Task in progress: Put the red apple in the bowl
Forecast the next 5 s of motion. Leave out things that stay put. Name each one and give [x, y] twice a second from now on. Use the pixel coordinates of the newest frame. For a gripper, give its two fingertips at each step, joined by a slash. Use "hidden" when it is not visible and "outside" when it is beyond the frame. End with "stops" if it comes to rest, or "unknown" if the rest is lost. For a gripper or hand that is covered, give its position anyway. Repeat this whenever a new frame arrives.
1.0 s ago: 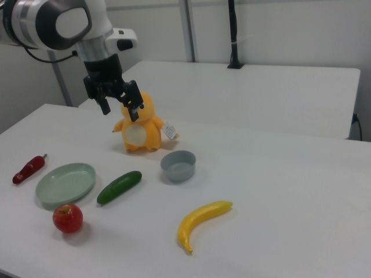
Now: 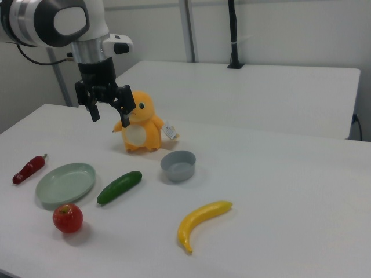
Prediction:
red apple: [68, 218] [68, 218] [68, 218] [68, 218] [68, 218] [69, 218] [69, 218] [70, 217] [70, 213] [73, 208] [105, 179]
gripper: [127, 126]/[99, 121] [125, 125]/[98, 119] [122, 130]/[94, 125] [94, 164]/[65, 160] [80, 193]/[51, 190] [82, 207]/[54, 205] [83, 212]/[54, 211] [83, 217]/[56, 217] [83, 216]/[58, 217] [84, 208]/[60, 209] [112, 155]/[89, 155]

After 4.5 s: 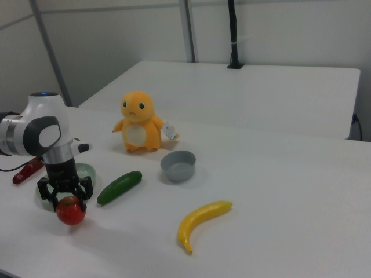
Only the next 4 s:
red apple: [71, 210] [103, 181] [134, 152] [157, 140] [167, 146] [173, 154] [179, 161] stops
gripper: [84, 211]/[59, 211] [109, 159]/[86, 159] [153, 133]/[131, 133] [168, 139]/[148, 140] [178, 146]/[159, 149] [182, 146]/[161, 151] [183, 142]/[159, 147] [153, 138]/[127, 137] [126, 121]/[101, 115]

